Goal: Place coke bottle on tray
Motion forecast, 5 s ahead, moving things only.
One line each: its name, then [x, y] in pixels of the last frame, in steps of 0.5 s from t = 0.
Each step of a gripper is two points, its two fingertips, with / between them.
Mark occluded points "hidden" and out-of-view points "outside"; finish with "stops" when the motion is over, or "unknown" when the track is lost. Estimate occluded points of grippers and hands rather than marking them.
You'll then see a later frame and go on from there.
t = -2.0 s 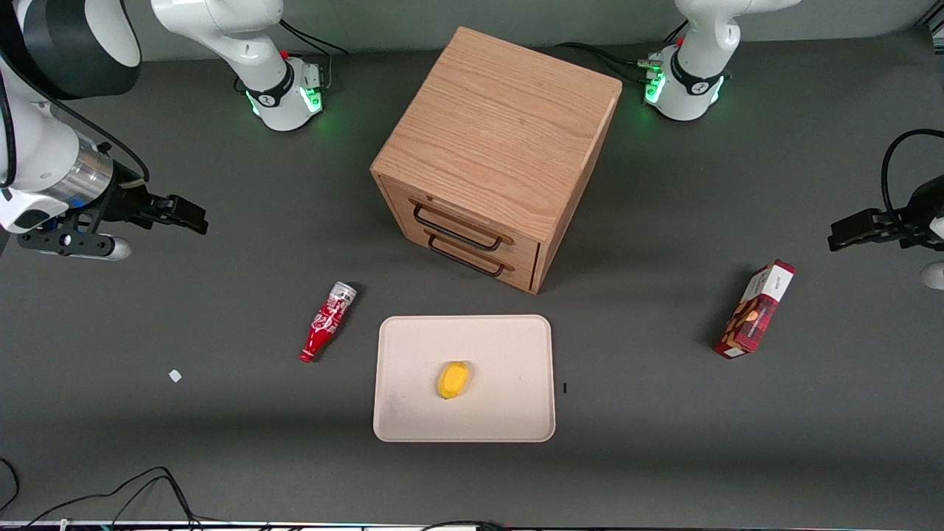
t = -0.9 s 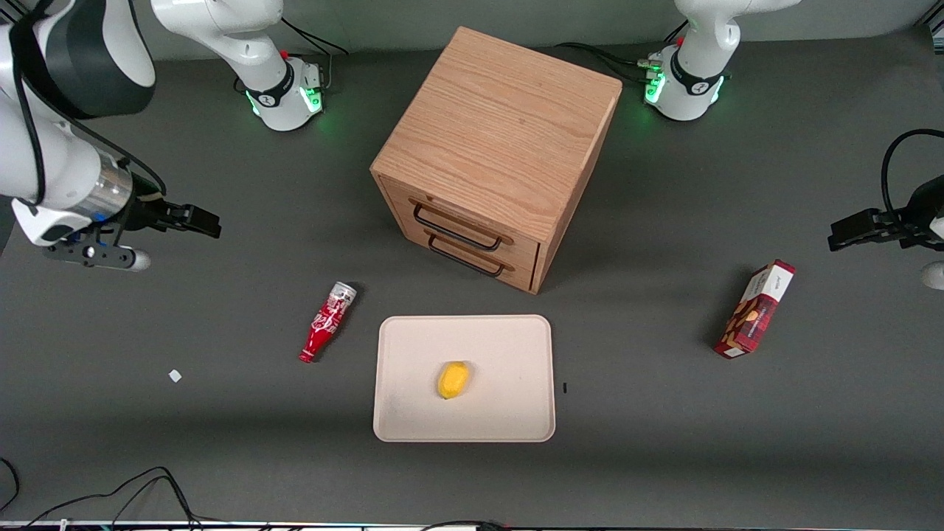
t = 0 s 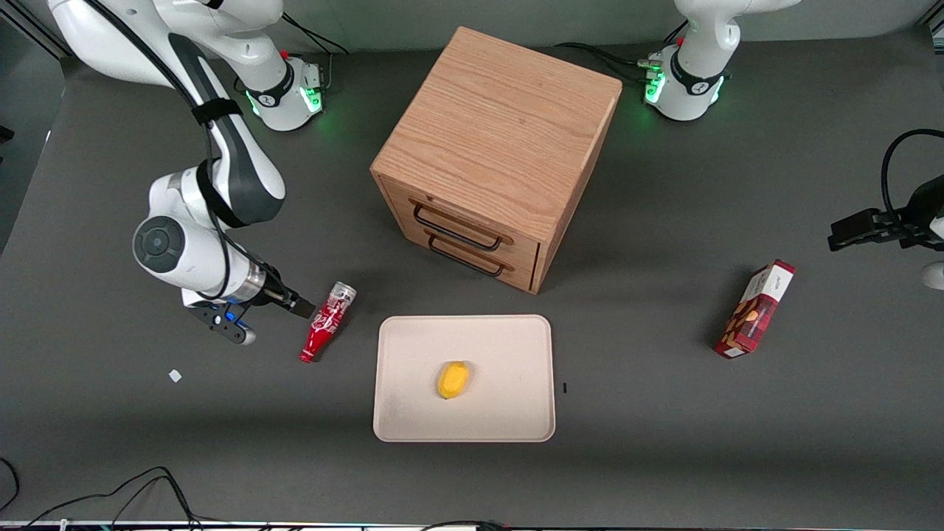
red coke bottle: [329, 320] [329, 320] [329, 320] [329, 320] [329, 320] [329, 321] [300, 301] [262, 273] [220, 260] [255, 283] [337, 342]
gripper: [278, 288]/[311, 309] [301, 300]/[331, 322] [314, 306]/[343, 327] [323, 307]/[352, 326] [323, 308]/[350, 326] [327, 313]/[344, 324] [321, 310]/[339, 321] [277, 269]/[299, 279] [217, 247]/[243, 258] [226, 257]/[253, 265] [337, 334]/[362, 341]

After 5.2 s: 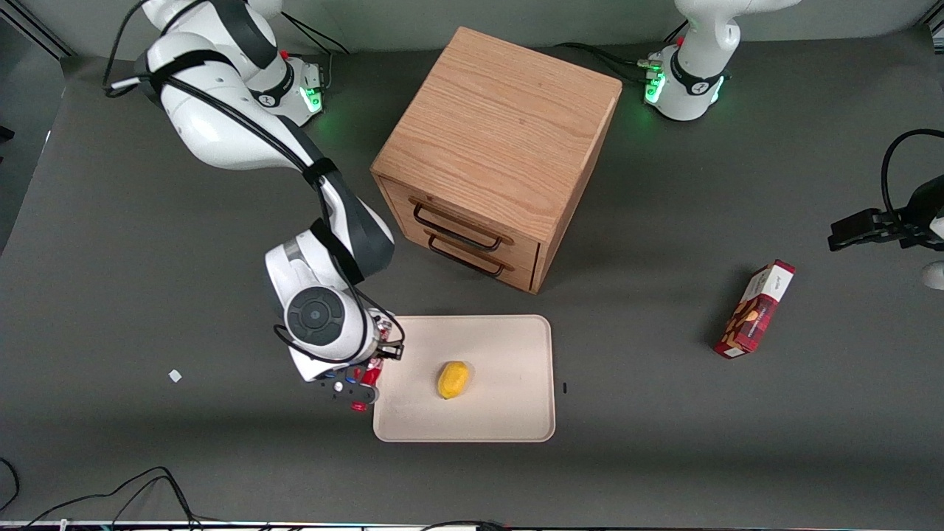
red coke bottle: [370, 366] [391, 376] [393, 379] [395, 382] [399, 386] [402, 386] [407, 386] [418, 386] stops
gripper: [364, 348]/[388, 354] [382, 364]/[406, 367] [387, 367]/[410, 368] [388, 371]/[410, 373] [384, 375]/[416, 377] [380, 376]/[419, 378] [379, 377]/[418, 380] [343, 363]/[385, 368] [284, 321]/[330, 328] [216, 276]/[264, 282] [172, 242]/[221, 243]

